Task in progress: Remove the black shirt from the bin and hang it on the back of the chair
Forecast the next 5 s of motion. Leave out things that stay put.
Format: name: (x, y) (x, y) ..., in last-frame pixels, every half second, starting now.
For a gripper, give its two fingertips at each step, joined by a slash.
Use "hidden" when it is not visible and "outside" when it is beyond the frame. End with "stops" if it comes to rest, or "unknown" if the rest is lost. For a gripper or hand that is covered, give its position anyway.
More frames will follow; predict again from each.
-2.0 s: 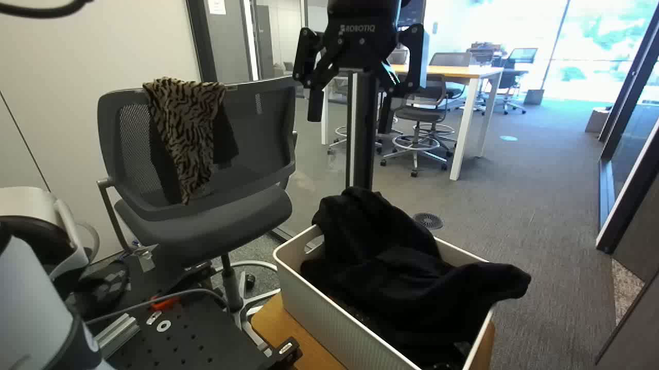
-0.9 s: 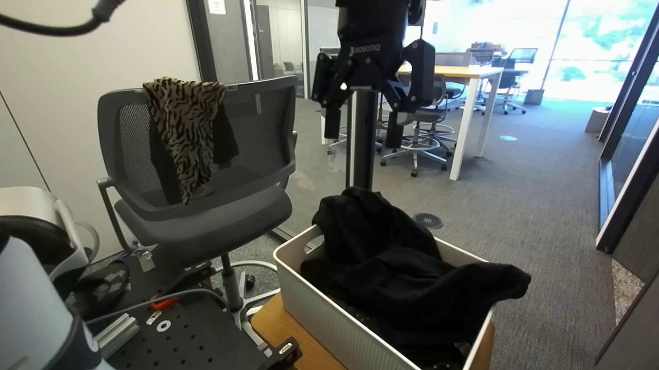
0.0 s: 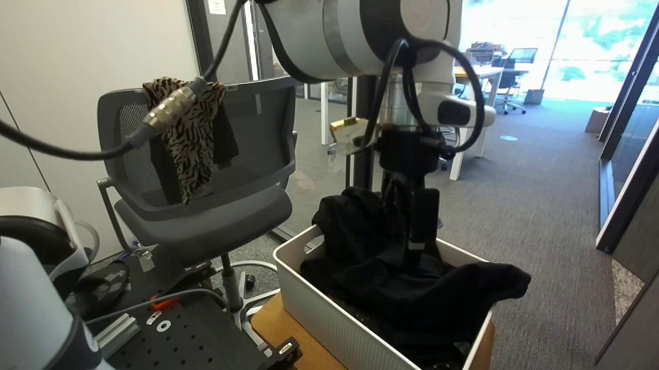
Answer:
black shirt: (410, 271) (410, 271) (410, 271) (410, 272) (410, 272) (410, 272) (410, 272) (410, 272) (411, 271) (415, 267) (427, 250)
gripper: (410, 263)/(391, 234) (434, 287)/(417, 256) (462, 289)/(439, 258) (459, 305)/(438, 271) (463, 307)/(441, 273) (464, 307)/(441, 273) (461, 306)/(443, 278) (454, 297)/(449, 290) (453, 294)/(452, 292) (458, 269)/(457, 267) (458, 185)/(456, 184)

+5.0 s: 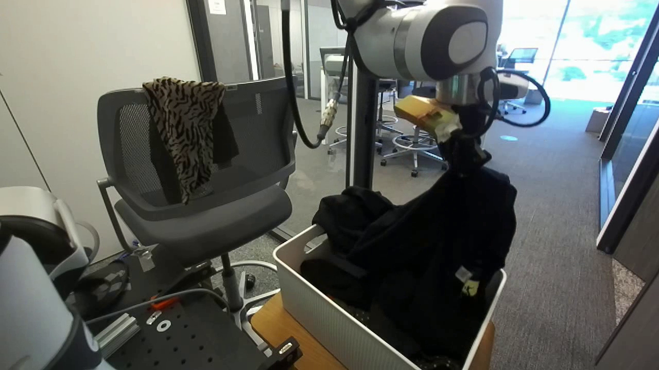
black shirt: (427, 250) (413, 207) (399, 164) (383, 122) (353, 109) (323, 96) (325, 94) (331, 99) (315, 105) (297, 110) (286, 111)
gripper: (458, 185)/(456, 184) (441, 100)/(439, 100) (414, 47)/(413, 47) (388, 11)/(386, 11) outside outside outside outside outside outside outside

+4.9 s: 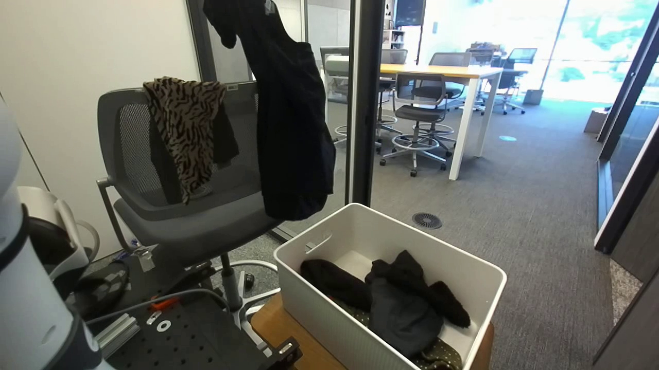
black shirt: (287, 110) (279, 118) (276, 128) (275, 136) (277, 142) stops
gripper: outside (203, 26)/(201, 26) (195, 64)/(193, 64) (196, 82)/(194, 82) (206, 78)/(184, 75) (244, 63)/(208, 61) (301, 23)/(261, 27) outside outside outside/(207, 11) (256, 8)/(208, 21)

